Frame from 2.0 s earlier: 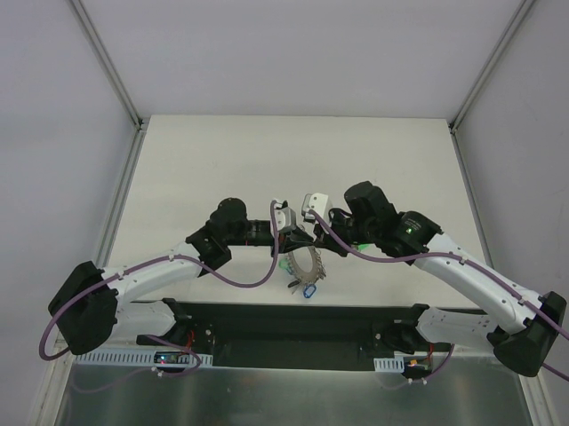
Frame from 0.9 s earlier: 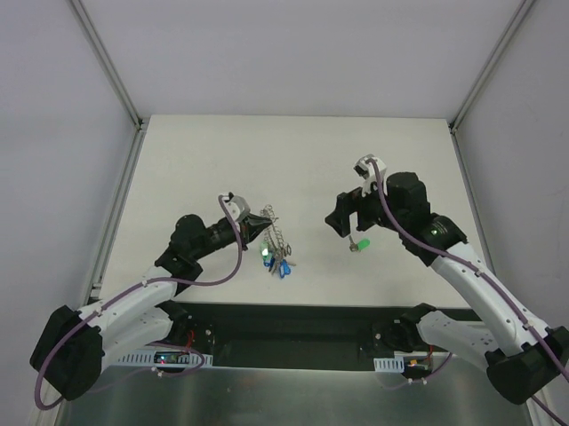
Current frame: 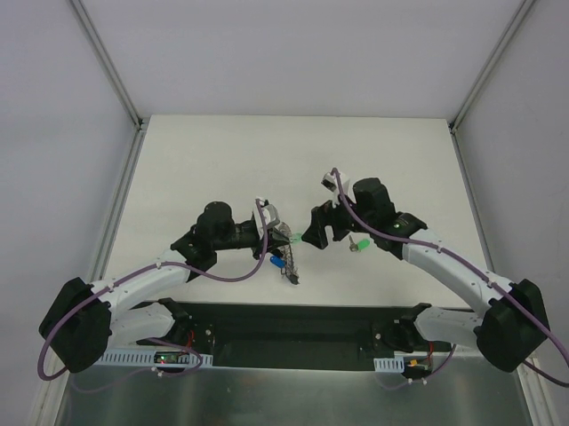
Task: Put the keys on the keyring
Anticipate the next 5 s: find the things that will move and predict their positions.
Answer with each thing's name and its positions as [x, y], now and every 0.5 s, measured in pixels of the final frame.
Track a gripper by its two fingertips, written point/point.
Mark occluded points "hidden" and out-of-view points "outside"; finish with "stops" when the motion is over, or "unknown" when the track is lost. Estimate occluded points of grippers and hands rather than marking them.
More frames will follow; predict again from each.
robot's left gripper: [291, 239]/[291, 240] [291, 241]/[292, 242] [292, 244]/[293, 245] [294, 249]/[294, 250] [294, 246]/[294, 247] [296, 248]/[296, 249] [298, 250]/[298, 252] [295, 249]/[295, 250] [285, 251]/[285, 252] [272, 247]/[273, 248] [270, 243]/[270, 244]
robot's right gripper: [302, 237]/[321, 222] [298, 243]/[315, 227] [296, 244]/[313, 227] [292, 224]/[311, 211] [308, 248]/[324, 231] [302, 252]/[308, 238] [298, 243]/[301, 234] [299, 232]/[304, 225] [334, 229]/[342, 224] [351, 249]/[359, 248] [352, 247]/[359, 246]

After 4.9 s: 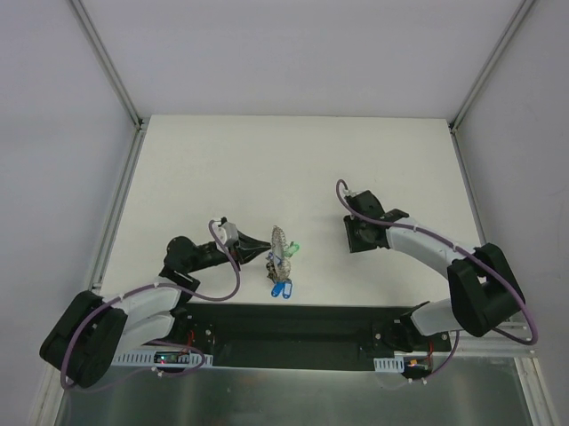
metal keyring disc with tagged keys: [280, 255] [268, 256] stops
key with green tag: hidden hidden [331, 243] [323, 245] [322, 245] [321, 244] [326, 243] [343, 241] hidden hidden hidden
robot's right gripper: [352, 248]/[359, 247] [353, 251]/[358, 250] [334, 247]/[334, 247] [318, 234]/[318, 234] [327, 251]/[338, 255] [324, 245]/[330, 249] [330, 245]/[330, 246] [356, 215]/[357, 215] [330, 240]/[330, 240] [315, 250]/[321, 245] [321, 244]/[327, 241]

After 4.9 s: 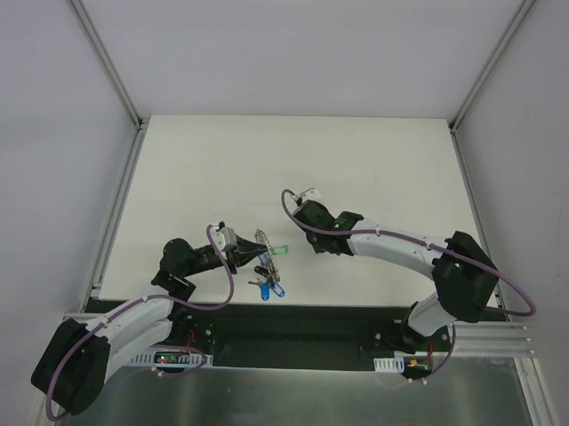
key with green tag: hidden hidden hidden [321, 237] [321, 236] [321, 241] [318, 248] stops
robot's right gripper: [320, 241]/[326, 238] [317, 248]/[321, 247] [308, 246]/[312, 245] [317, 228]/[322, 227] [321, 223]/[325, 222] [324, 233]/[329, 232] [333, 246]/[338, 245] [307, 233]/[313, 231] [307, 239]/[312, 237] stops

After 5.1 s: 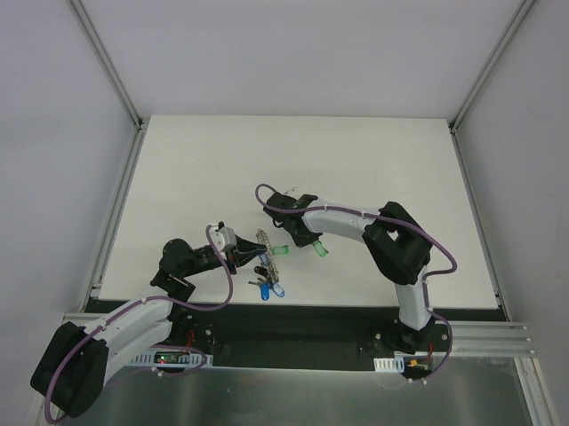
metal keyring disc with tagged keys: [268, 256] [268, 256] [270, 254] [279, 245] [283, 251] [284, 253] [285, 251] [284, 251] [289, 254] stops
key with green tag: [318, 248] hidden [317, 226] [306, 234] [303, 239] [299, 241] stops
robot's left gripper: [266, 246]/[267, 247] [266, 245]/[267, 247] [271, 241]/[271, 242] [280, 230]/[280, 231] [285, 236]/[284, 237] [284, 237]/[284, 239] [285, 237]/[285, 239] [286, 237]/[286, 238] stops
robot's right gripper: [312, 240]/[313, 240] [318, 232]/[318, 232] [313, 220]/[314, 220] [306, 227]/[306, 227] [303, 230]/[303, 230] [299, 233]/[299, 233] [296, 237]/[296, 237] [295, 239]/[295, 239] [298, 238]/[298, 238] stops

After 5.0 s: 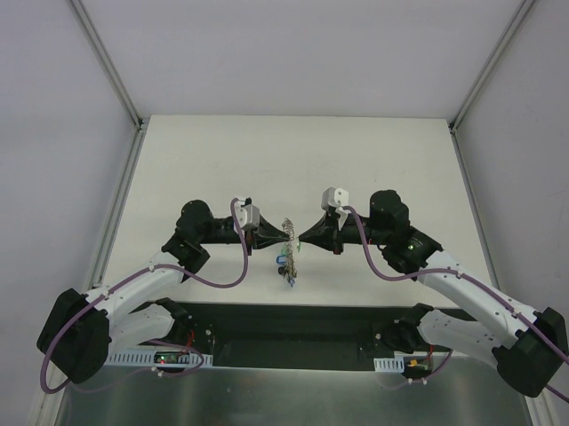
robot's right gripper: [299, 237]/[299, 237] [298, 239]/[298, 239] [298, 240]/[298, 239] [297, 240]/[297, 240] [297, 242]/[297, 242] [299, 241]/[299, 241] [299, 243]/[299, 243] [298, 244]/[298, 243] [298, 244]/[298, 244] [297, 246]/[297, 246] [296, 249]/[296, 249]

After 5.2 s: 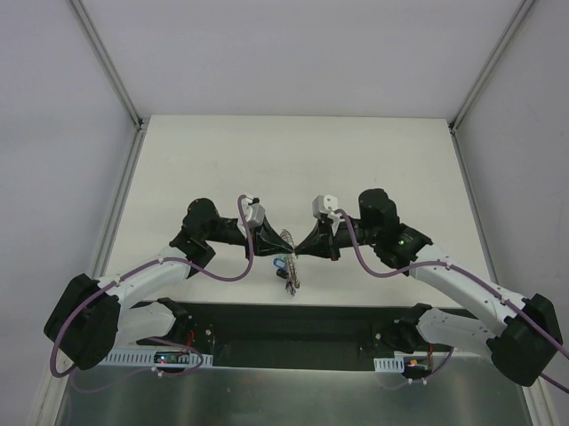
metal keyring disc with tagged keys: [290, 261] [291, 262] [289, 262] [285, 261] [280, 258] [275, 257] stops
key with green tag: [295, 255] [299, 251] [316, 249] [337, 251] [334, 249] [328, 242] stops
robot's left gripper: [293, 249]/[293, 250] [295, 250]/[294, 251] [294, 240]/[294, 241] [278, 246]/[279, 247] [272, 246]/[272, 247] [270, 244]/[271, 245] [270, 244]/[271, 245] [273, 245]/[273, 246] stops
robot's right gripper: [294, 251]/[294, 251] [298, 243]/[298, 243] [310, 236]/[310, 236] [343, 250]/[343, 250] [328, 235]/[328, 235] [322, 232]/[323, 232] [321, 231]/[332, 227] [290, 243]/[294, 231] [282, 252]/[285, 240] [275, 252]/[276, 244] [276, 249]/[276, 249]

